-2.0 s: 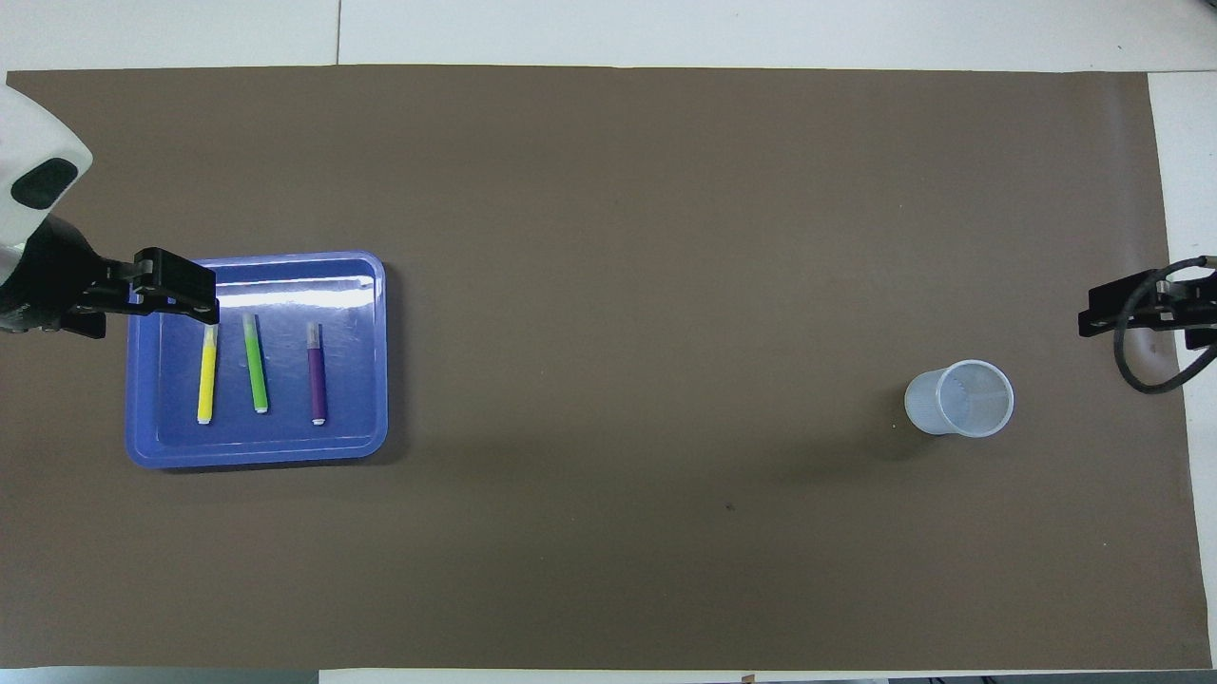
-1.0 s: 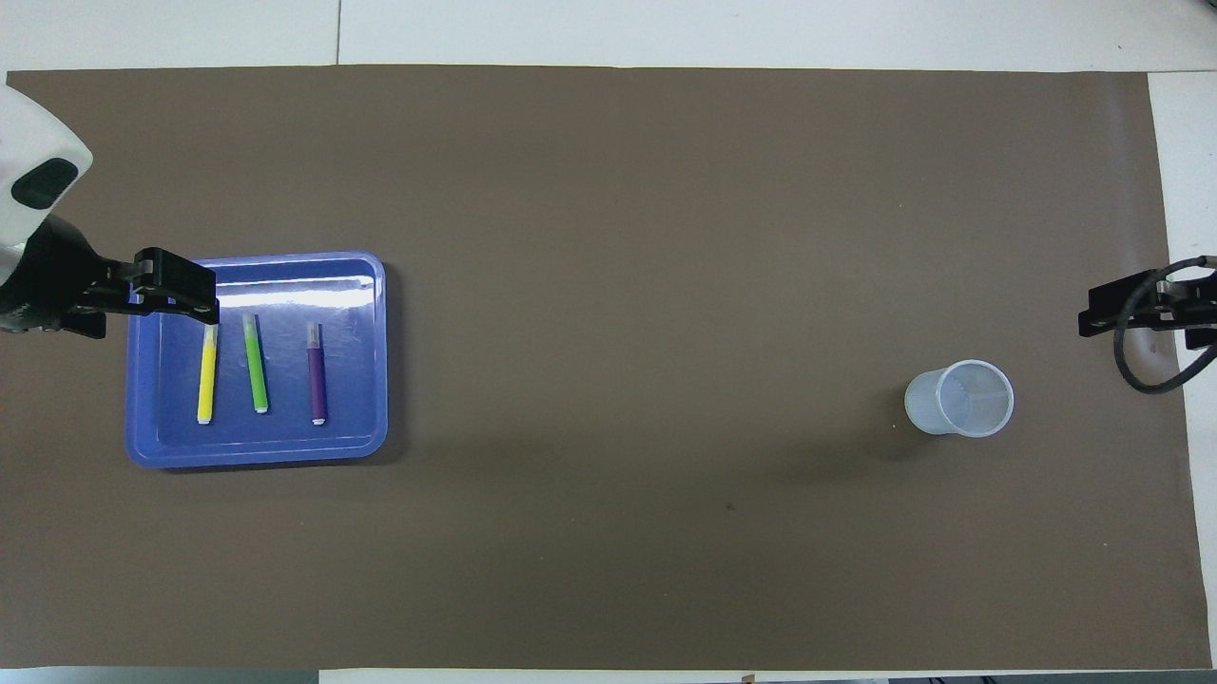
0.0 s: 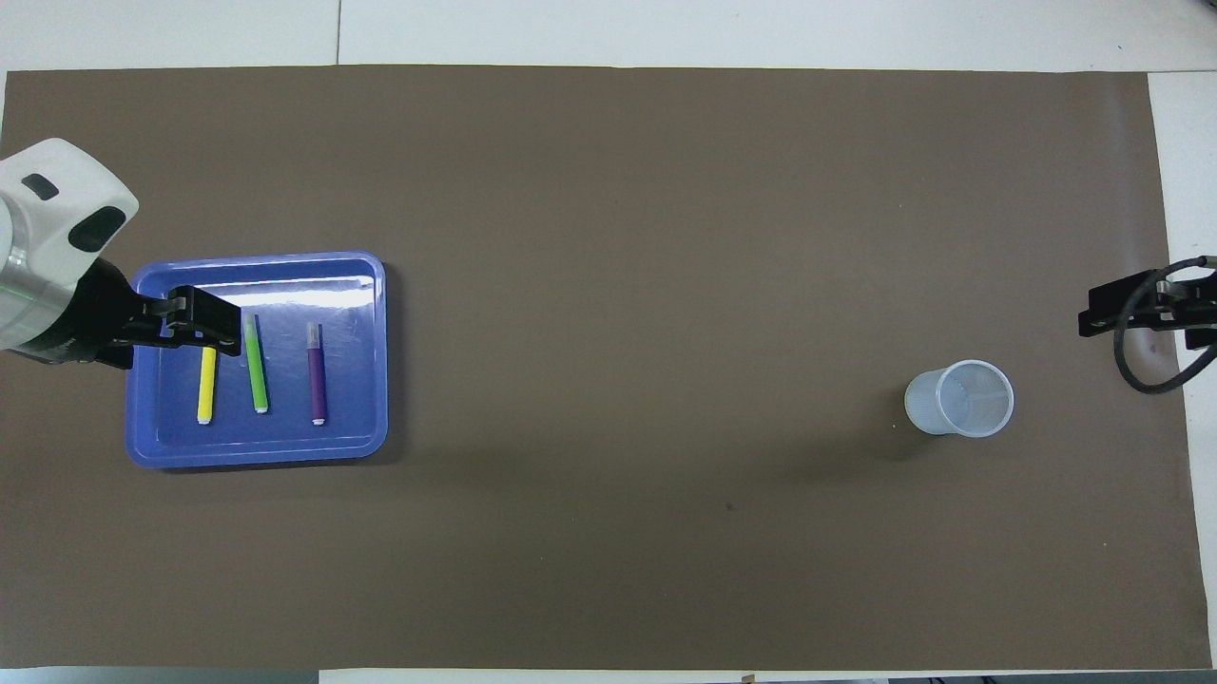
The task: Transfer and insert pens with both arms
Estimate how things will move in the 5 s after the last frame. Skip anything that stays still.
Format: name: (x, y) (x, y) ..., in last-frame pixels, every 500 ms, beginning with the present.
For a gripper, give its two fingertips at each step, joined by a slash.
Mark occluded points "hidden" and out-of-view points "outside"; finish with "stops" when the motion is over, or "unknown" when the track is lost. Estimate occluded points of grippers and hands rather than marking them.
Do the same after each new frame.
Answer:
yellow pen: (207, 372) (207, 372) (207, 372) (207, 372) (207, 372) (207, 372) (209, 372) (211, 372) (199, 366) (240, 351) (372, 356)
robot's left gripper: (235, 344)/(134, 357) (223, 389)/(133, 396) (226, 402)/(150, 404) (239, 382)/(175, 379) (229, 380)/(177, 373) (231, 378)/(189, 372) (223, 376)/(204, 374) (219, 375)/(207, 374) (206, 351)/(193, 351) (250, 337)/(236, 341) (386, 346)/(375, 358)
robot's right gripper: (1184, 339)/(1084, 327) (1184, 339)/(1084, 327) (1184, 339)/(1084, 327) (1184, 339)/(1084, 327) (1184, 339)/(1084, 327) (1184, 339)/(1084, 327) (1184, 339)/(1084, 327) (1183, 343)/(1083, 331) (1147, 341)/(1050, 332) (1034, 339)/(961, 320) (950, 326)/(895, 285)

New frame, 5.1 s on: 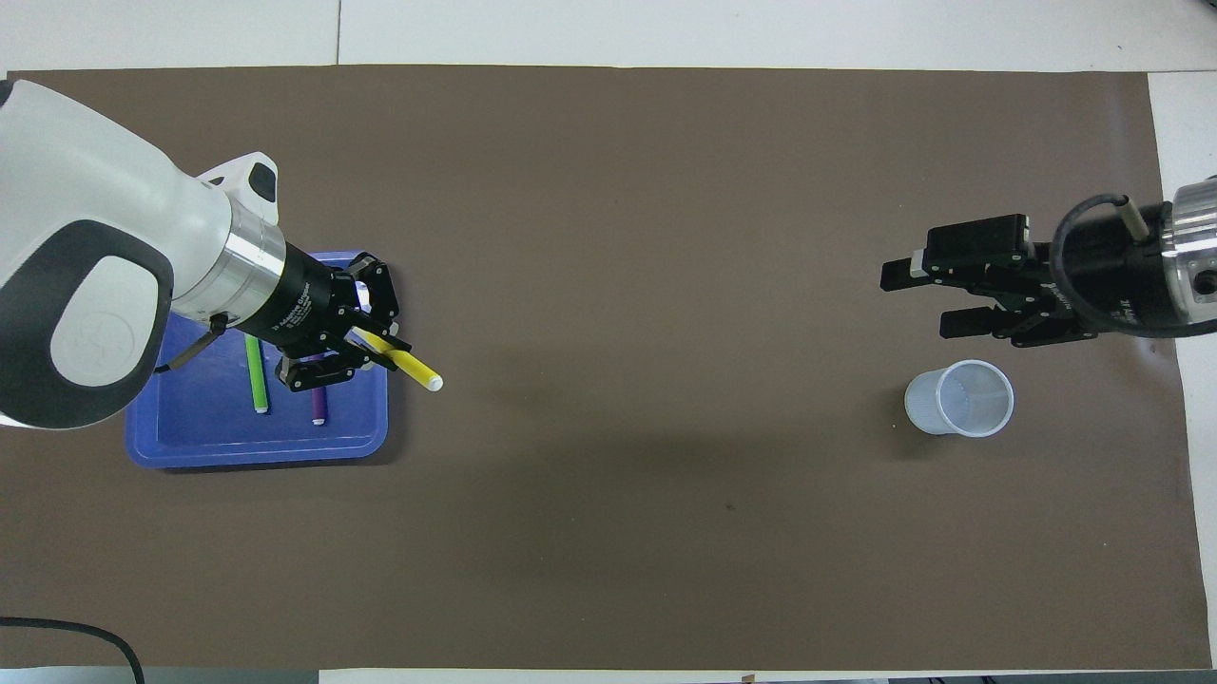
yellow pen: (396, 357) (482, 356) (569, 356) (625, 355) (633, 353) (633, 352) (630, 349) (628, 348) (627, 348) (820, 353) (960, 350)
robot's left gripper: (402, 348)/(392, 362) (526, 346)/(523, 362) (605, 350)/(606, 366) (628, 351)/(630, 368) (628, 349)/(630, 366) (627, 347)/(629, 364) (626, 343)/(629, 359) (625, 341)/(628, 358) (628, 335)/(633, 368) (615, 306)/(627, 401) (544, 311)/(534, 401)
robot's right gripper: (938, 326)/(883, 282) (818, 323)/(765, 276) (736, 344)/(676, 304) (708, 355)/(649, 317) (701, 356)/(651, 324) (696, 351)/(653, 324) (682, 347)/(648, 325) (670, 340)/(658, 332) (683, 336)/(671, 329) (856, 333)/(840, 332) (1011, 334)/(996, 339)

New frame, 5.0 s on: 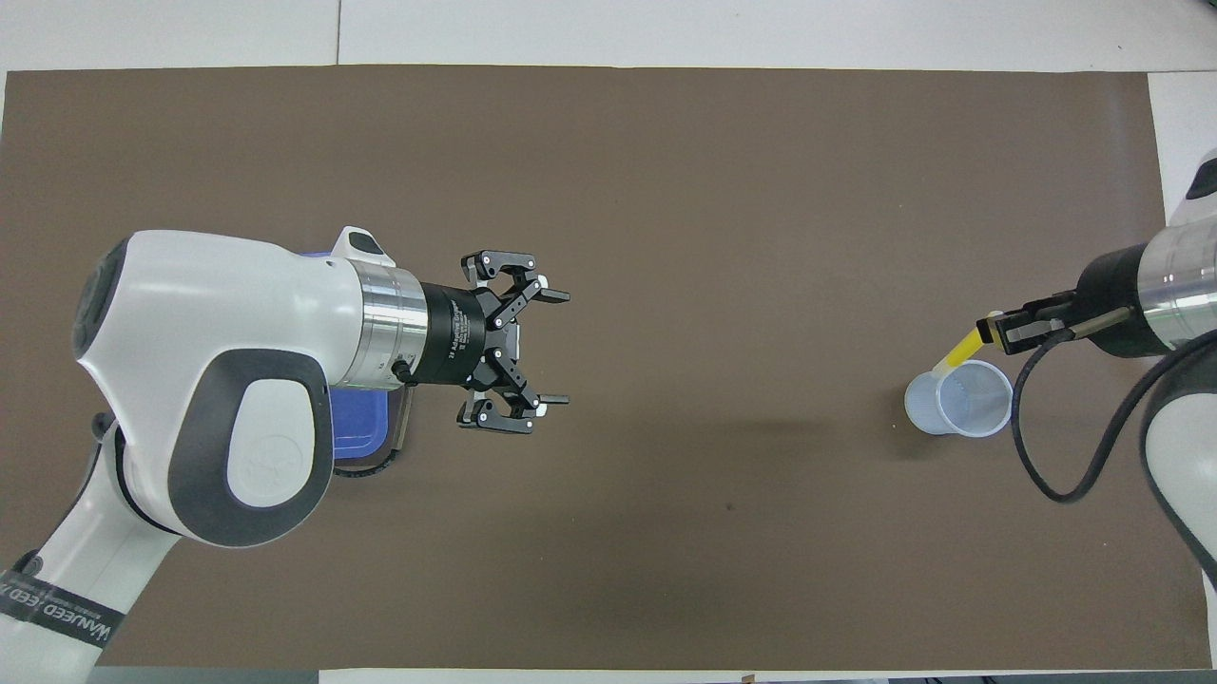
yellow pen: (962, 350) (1004, 379) (994, 397) (960, 391) stops
green pen: hidden (255, 365) (255, 365) (255, 365) (255, 365) (256, 365) (259, 365) (258, 363) (270, 348) (380, 335) (540, 339)
robot's left gripper: (543, 311)/(533, 402) (418, 346)/(367, 414) (315, 364)/(246, 396) (276, 358)/(210, 360) (285, 356)/(232, 352) (286, 364)/(242, 361) (269, 360)/(257, 359) (264, 358)/(252, 358) (278, 341)/(266, 344) (387, 323)/(379, 335) (538, 331)/(536, 346)
robot's right gripper: (1012, 334)/(997, 339) (1031, 366)/(1018, 371) (1017, 381)/(1004, 386) (1038, 374)/(980, 396) (974, 350)/(908, 367) (878, 360)/(823, 343) (847, 355)/(798, 329) (820, 360)/(773, 329) (788, 360)/(737, 328) (778, 361)/(726, 329) (730, 358)/(679, 319)

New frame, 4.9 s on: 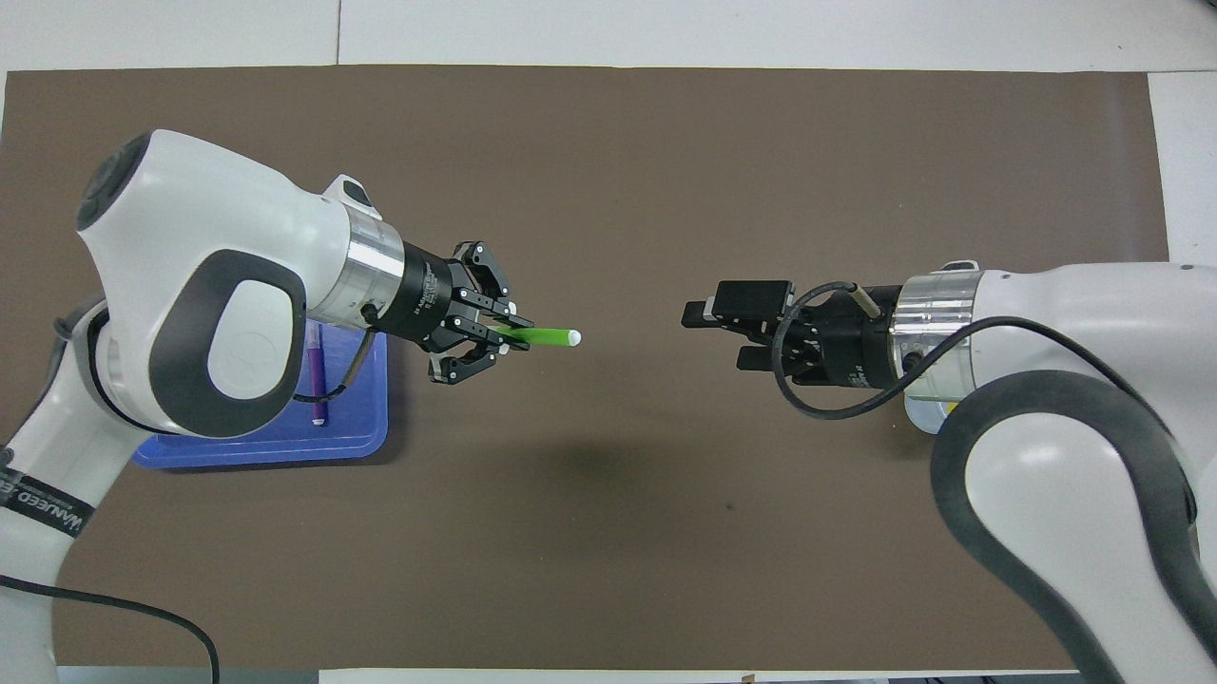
green pen: (530, 336) (614, 355) (626, 354) (627, 353) (635, 359) (738, 365) (909, 362) (993, 376) (979, 388) stops
robot's left gripper: (521, 329)/(517, 344) (615, 353)/(615, 368) (620, 349)/(620, 364) (620, 350)/(621, 364) (619, 344)/(620, 364) (542, 295)/(542, 381) (428, 292)/(404, 371) (360, 334)/(300, 381) (333, 356)/(264, 367) (348, 361)/(287, 364) (336, 358)/(311, 359)
robot's right gripper: (740, 358)/(690, 318) (689, 359)/(635, 321) (681, 360)/(638, 334) (665, 353)/(645, 341) (662, 350)/(652, 344) (803, 359)/(789, 359) (1012, 344)/(997, 348) (1022, 370)/(1009, 376) (1013, 367)/(988, 377) (1029, 343)/(961, 367) (895, 353)/(835, 343)

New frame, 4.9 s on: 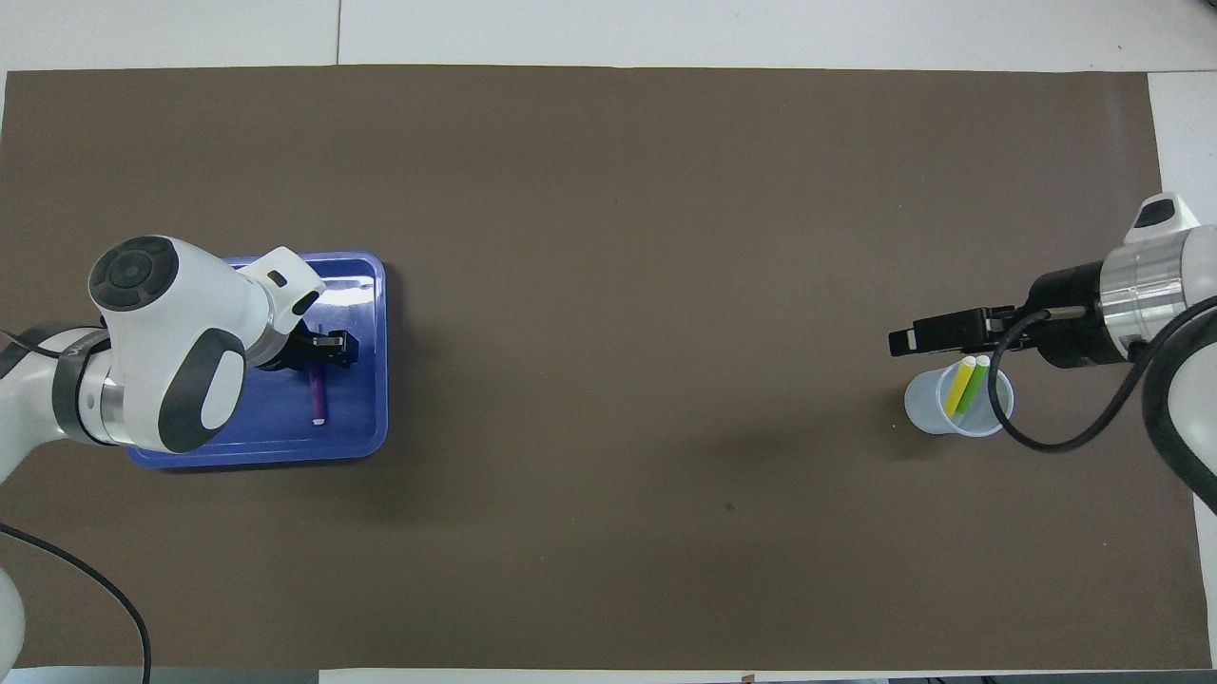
purple pen: (316, 372) (323, 372) (304, 371) (338, 361) (442, 350) (567, 339) (612, 348) (641, 359) stops
robot's left gripper: (343, 360)/(303, 361) (330, 358)/(318, 359) (310, 357)/(298, 359) (327, 335)/(316, 343) (471, 346)/(465, 360) (565, 333)/(563, 348) (619, 348)/(618, 363) stops
robot's right gripper: (932, 347)/(870, 345) (838, 346)/(781, 322) (793, 350)/(733, 320) (773, 341)/(720, 304) (752, 341)/(698, 305) (712, 350)/(656, 312) (687, 348)/(631, 313) (677, 348)/(632, 324) (672, 343)/(641, 325) (668, 345)/(640, 331) (662, 346)/(650, 340)

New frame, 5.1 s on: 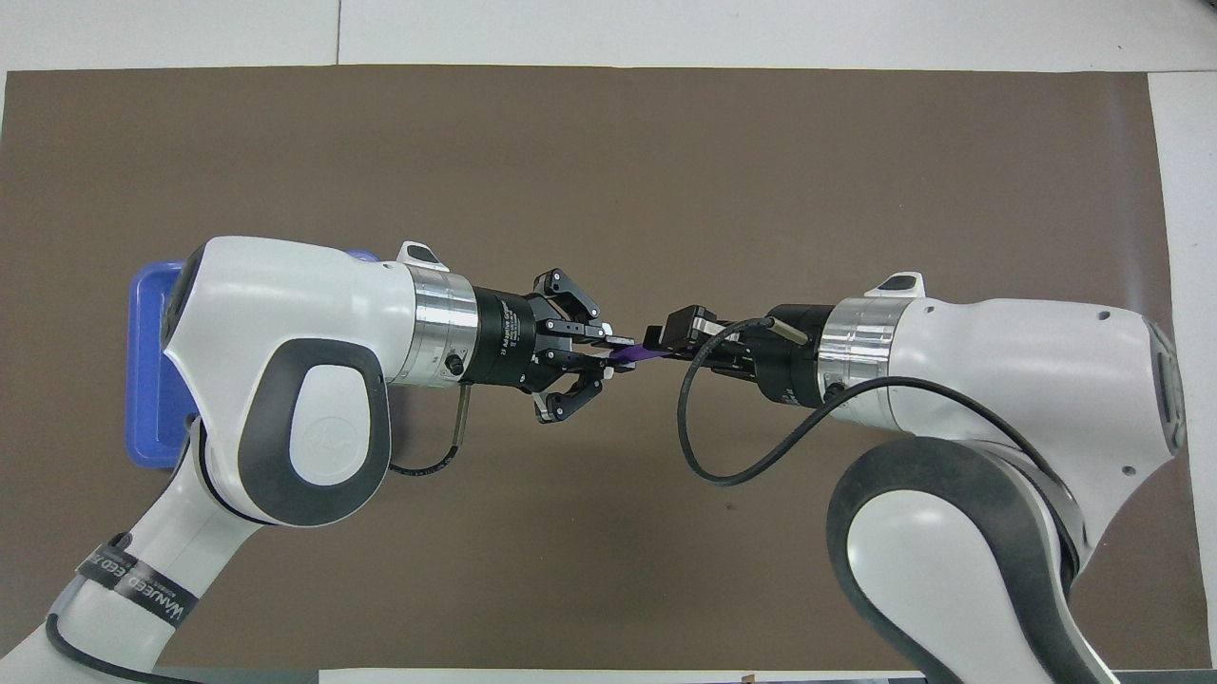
purple pen: (637, 353) (670, 371) (893, 363) (986, 383) (962, 391) (951, 390) stops
robot's left gripper: (626, 348)/(627, 364) (626, 328)/(628, 382) (567, 306)/(569, 393) (520, 330)/(488, 409) (421, 313)/(375, 381) (336, 310)/(277, 365) (265, 314)/(192, 356) (253, 315)/(172, 348) (203, 326)/(108, 342) (200, 359)/(105, 358) (221, 360)/(122, 358)
robot's right gripper: (662, 346)/(650, 339) (680, 358)/(667, 353) (888, 351)/(872, 354) (1007, 364)/(993, 370) (976, 377)/(962, 383) (1010, 357)/(950, 383) (1098, 334)/(1018, 364) (1164, 353)/(1068, 368) (1205, 336)/(1104, 344) outside/(1139, 337) outside/(1114, 325)

